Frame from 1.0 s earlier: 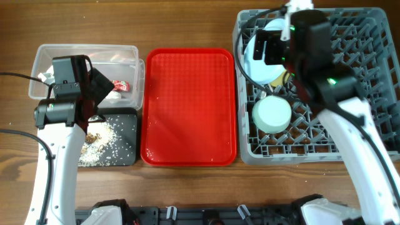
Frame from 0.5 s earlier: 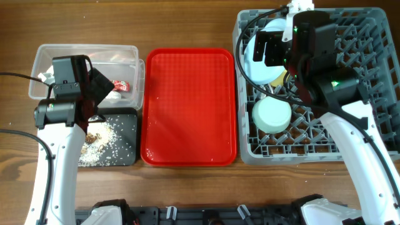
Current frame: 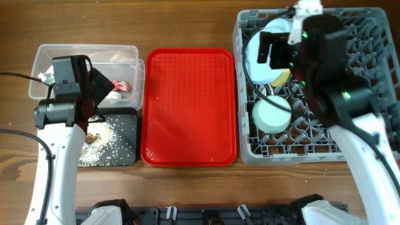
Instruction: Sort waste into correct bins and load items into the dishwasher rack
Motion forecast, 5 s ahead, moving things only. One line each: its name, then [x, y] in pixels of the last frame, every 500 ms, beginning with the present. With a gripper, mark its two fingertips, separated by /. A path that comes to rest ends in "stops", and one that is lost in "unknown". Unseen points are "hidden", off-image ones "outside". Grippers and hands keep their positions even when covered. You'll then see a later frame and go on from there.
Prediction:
robot's left gripper: [75, 106]/[100, 82] [75, 106]/[100, 82] [75, 106]/[100, 82] [75, 106]/[100, 82] [75, 106]/[100, 82] [75, 106]/[100, 82] [75, 106]/[100, 82] [75, 106]/[100, 82] [73, 106]/[98, 81] [43, 118]/[69, 89] [63, 150]/[90, 127]
robot's right gripper: [262, 35]/[302, 32] [326, 71]/[379, 67] [328, 121]/[374, 115] [293, 110]/[329, 105] [275, 117]/[307, 113] [270, 119]/[304, 112] stops

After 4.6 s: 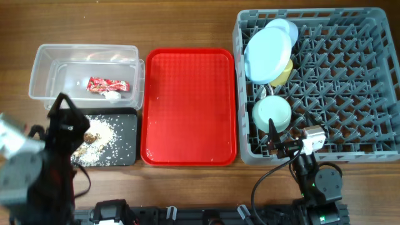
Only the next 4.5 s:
robot's left gripper: [38, 124]/[64, 96] [72, 152]/[99, 130] [81, 119]/[105, 109] [97, 118]/[122, 110] [103, 121]/[133, 118] [101, 119]/[135, 120] [93, 120]/[128, 119] stops

